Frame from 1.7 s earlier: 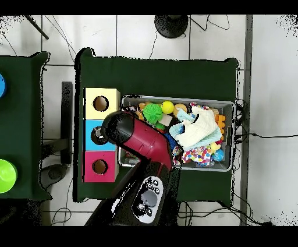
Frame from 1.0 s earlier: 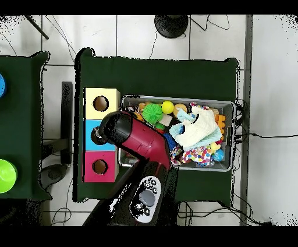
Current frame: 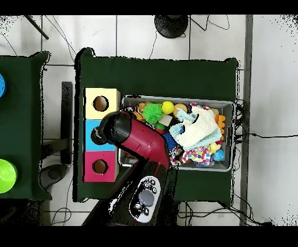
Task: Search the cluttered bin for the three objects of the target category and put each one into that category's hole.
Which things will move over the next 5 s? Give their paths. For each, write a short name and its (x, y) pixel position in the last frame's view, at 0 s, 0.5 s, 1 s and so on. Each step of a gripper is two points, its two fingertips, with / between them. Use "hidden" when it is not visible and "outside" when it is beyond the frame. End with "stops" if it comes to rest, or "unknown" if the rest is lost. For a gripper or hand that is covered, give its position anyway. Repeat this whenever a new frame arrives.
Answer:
gripper: (134, 112)/(137, 122) (133, 113)/(136, 122) (132, 114)/(136, 123) (132, 113)/(136, 123) (129, 118)/(133, 127) (135, 130)/(139, 140) (136, 137)/(140, 147) (138, 141)/(142, 150) (139, 143)/(142, 152) (139, 144)/(142, 154) (139, 141)/(144, 149)

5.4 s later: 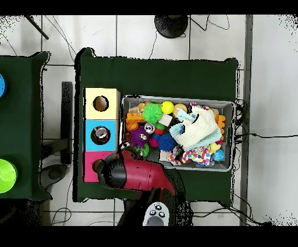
gripper: (135, 143)/(142, 150) (131, 136)/(139, 141) (122, 126)/(131, 130) (112, 119)/(121, 122) (105, 117)/(115, 119) (119, 122)/(129, 125) (120, 127)/(129, 130) (113, 129)/(123, 131) (115, 130)/(124, 132) (122, 133)/(132, 135) (129, 137)/(139, 139)

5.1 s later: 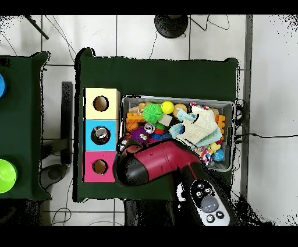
gripper: (130, 138)/(139, 140) (130, 139)/(140, 142) (135, 139)/(144, 142) (139, 141)/(148, 144) (139, 142)/(148, 145) (138, 139)/(147, 142) (139, 135)/(149, 139) (140, 134)/(149, 137) (139, 134)/(148, 138) (141, 135)/(150, 137) (141, 130)/(150, 132)

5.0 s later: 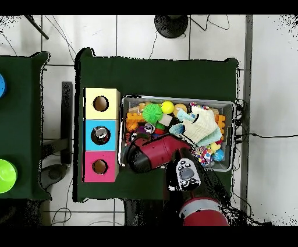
gripper: (141, 130)/(150, 132) (144, 128)/(152, 130) (145, 125)/(154, 128) (141, 125)/(150, 126) (142, 122)/(151, 124) (143, 120)/(152, 123) (137, 124)/(146, 126) (135, 129)/(144, 130) (135, 134)/(144, 136) (137, 137)/(146, 138) (137, 131)/(145, 132)

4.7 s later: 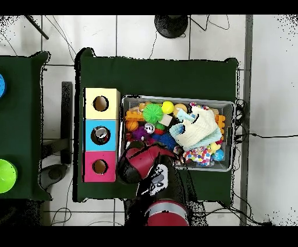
purple spiky toy with eyes: (140, 134) (141, 132) (141, 132) (144, 131) (149, 133) (152, 136) (143, 136) (132, 137) (134, 141) hidden hidden
gripper: (138, 135)/(146, 137) (137, 130)/(146, 131) (144, 130)/(145, 130) (145, 129)/(145, 129) (148, 129)/(148, 129) (155, 133)/(155, 133) (149, 132)/(149, 132) (142, 132)/(142, 132) (136, 138)/(136, 138) (127, 143)/(127, 143) (127, 139)/(127, 139)

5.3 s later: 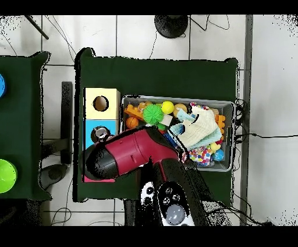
gripper: (127, 138)/(127, 138) (123, 136)/(123, 136) (117, 137)/(117, 137) (111, 135)/(111, 135) (108, 131)/(108, 131) (104, 127)/(104, 127) (98, 128)/(98, 128) (98, 123)/(98, 123) (103, 119)/(103, 119) (111, 115)/(111, 115) (112, 111)/(112, 111)

